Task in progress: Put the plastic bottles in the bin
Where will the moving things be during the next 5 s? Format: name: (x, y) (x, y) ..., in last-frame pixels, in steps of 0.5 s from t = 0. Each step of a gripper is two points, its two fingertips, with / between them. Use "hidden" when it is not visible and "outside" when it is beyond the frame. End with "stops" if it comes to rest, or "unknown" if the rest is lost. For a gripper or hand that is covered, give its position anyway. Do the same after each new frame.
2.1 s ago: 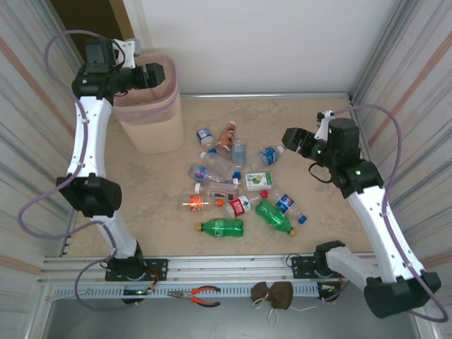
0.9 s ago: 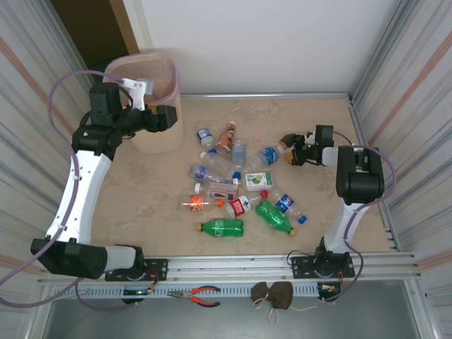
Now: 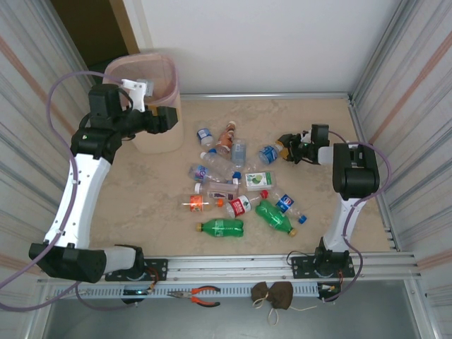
blue-label bottle with white cap: (265, 157) (264, 157) (273, 146) (273, 144) (260, 151) (254, 154) (253, 152) (253, 152) (252, 151) (215, 116) (158, 72)
robot's left gripper: (161, 109)/(178, 112) (161, 110)/(177, 113) (171, 109)/(187, 115) (215, 119)/(225, 134) (245, 131)/(246, 155) (262, 139)/(261, 163) (263, 141)/(261, 163) (263, 145)/(262, 163) (261, 144)/(261, 161) (218, 103)/(227, 116) (150, 54)/(166, 61)
robot's right gripper: (276, 142)/(278, 150) (276, 144)/(278, 149) (290, 127)/(291, 131) (283, 118)/(287, 119) (267, 128)/(270, 123) (260, 135)/(263, 128) (259, 136)/(261, 129) (258, 137)/(260, 129) (260, 137)/(266, 124) (273, 133)/(284, 119) (270, 132)/(281, 119)

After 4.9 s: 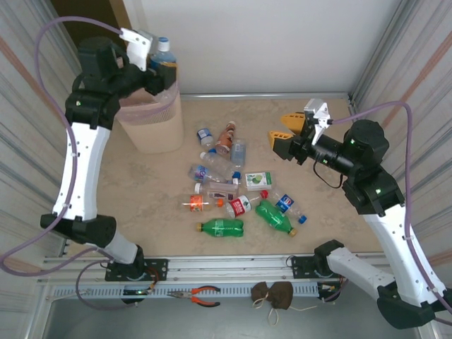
blue-label bottle with white cap: (163, 71) (138, 76) (143, 95) hidden hidden hidden hidden hidden hidden hidden hidden
blue-label bottle with blue cap: (286, 204) (286, 204) (286, 204) (286, 204) (286, 204) (286, 204) (286, 204) (286, 204) (290, 204) (294, 205) (296, 205)
robot's left gripper: (161, 58)/(176, 67) (132, 64)/(147, 65) (141, 96)/(154, 95) (144, 110)/(159, 108) (145, 106)/(161, 104) (142, 89)/(158, 87) (140, 85)/(157, 84) (154, 104)/(170, 104) (158, 109)/(173, 109) stops
robot's right gripper: (270, 132)/(281, 119) (270, 131)/(280, 119) (270, 131)/(281, 119) (271, 133)/(282, 121) (273, 137)/(286, 126) (275, 153)/(288, 145) (277, 183)/(290, 178) (274, 193)/(291, 192) (274, 196)/(293, 195) (282, 192)/(300, 193) (284, 193)/(299, 194)

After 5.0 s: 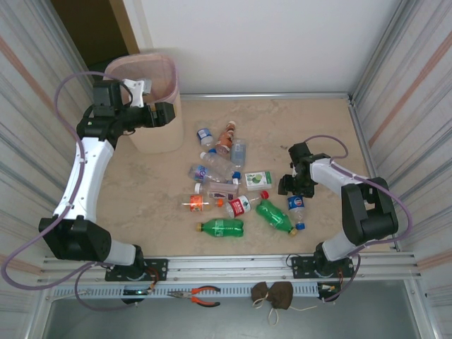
blue-label bottle with blue cap: (296, 205) (302, 201) (302, 179) (290, 155) (277, 142) (271, 139) (268, 138) (267, 138) (254, 128) (197, 83) (146, 60)
robot's left gripper: (160, 111)/(175, 111) (163, 111)/(178, 111) (189, 109)/(201, 115) (232, 119)/(238, 134) (258, 133)/(259, 153) (272, 140)/(270, 161) (273, 146)/(271, 163) (272, 147)/(271, 161) (258, 137)/(260, 150) (201, 93)/(210, 102) (138, 70)/(152, 71)
robot's right gripper: (284, 193)/(299, 194) (290, 188)/(305, 189) (293, 159)/(308, 161) (283, 133)/(296, 134) (268, 126)/(279, 121) (264, 124)/(273, 117) (263, 124)/(272, 116) (263, 124)/(273, 115) (279, 125)/(296, 115) (285, 126)/(304, 117) (285, 127)/(305, 117)

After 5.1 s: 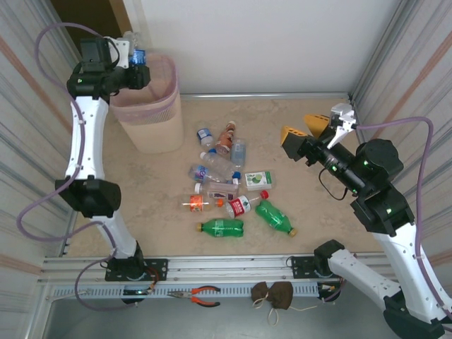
blue-label bottle with blue cap: (137, 57) (129, 77) (131, 83) hidden hidden hidden hidden hidden hidden hidden hidden
robot's left gripper: (133, 73)/(146, 73) (121, 94)/(134, 92) (123, 101)/(140, 98) (123, 95)/(140, 92) (134, 81)/(152, 81) (187, 124)/(197, 137) (195, 180)/(196, 199) (202, 191)/(200, 210) (208, 197)/(206, 214) (209, 201)/(206, 218) (208, 200)/(207, 214)
robot's right gripper: (286, 126)/(305, 117) (287, 126)/(307, 117) (289, 124)/(309, 117) (289, 125)/(308, 117) (286, 129)/(306, 122) (287, 131)/(306, 125) (287, 134)/(306, 128) (286, 135)/(305, 129) (286, 136)/(306, 131) (289, 138)/(309, 132) (291, 139)/(311, 133)

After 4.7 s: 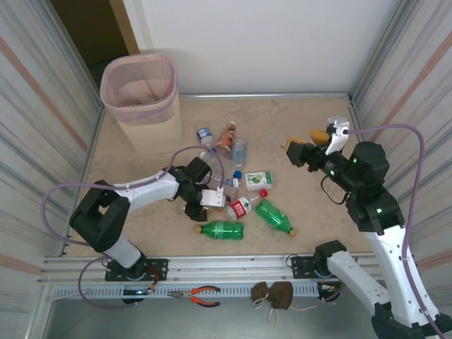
orange-label bottle with orange cap: (205, 202) (201, 196) (191, 164) (173, 129) (155, 96) (144, 81) (147, 101) (148, 103) hidden hidden hidden
robot's left gripper: (208, 202)/(207, 217) (208, 196)/(207, 210) (198, 156)/(202, 172) (169, 94)/(182, 105) (140, 59)/(156, 62) (140, 73)/(154, 73) (149, 104)/(162, 103) (150, 107)/(163, 106) (148, 102)/(163, 100) (142, 83)/(159, 82) (143, 91)/(159, 90)
robot's right gripper: (290, 138)/(310, 132) (291, 139)/(311, 134) (292, 137)/(312, 131) (291, 135)/(310, 129) (291, 134)/(311, 128) (291, 134)/(311, 128) (291, 134)/(311, 128) (292, 135)/(311, 129) (291, 137)/(310, 132) (286, 143)/(306, 139) (260, 177)/(276, 165)

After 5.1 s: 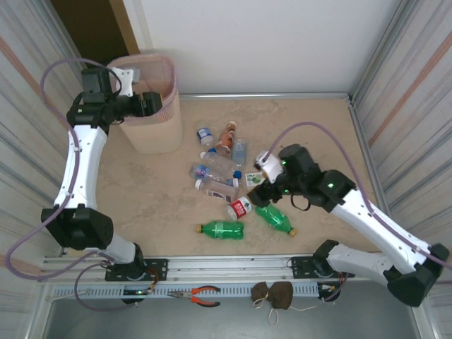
green bottle with yellow cap: (222, 230) (222, 230) (222, 230) (222, 230) (222, 230) (213, 222) (223, 192) (239, 162) (242, 156) (245, 151) (246, 152)
robot's left gripper: (145, 100)/(161, 100) (140, 121)/(156, 120) (131, 121)/(148, 120) (131, 121)/(147, 119) (131, 120)/(147, 119) (134, 115)/(149, 115) (152, 110)/(166, 115) (201, 118)/(212, 134) (235, 138)/(241, 160) (246, 144)/(247, 164) (249, 149)/(248, 170)
robot's right gripper: (249, 192)/(263, 176) (214, 223)/(220, 203) (194, 234)/(197, 215) (200, 237)/(201, 225) (201, 235)/(201, 227) (186, 219)/(187, 212) (204, 172)/(208, 166) (235, 135)/(241, 131) (247, 121)/(254, 118) (249, 123)/(255, 119) (249, 124)/(255, 120)

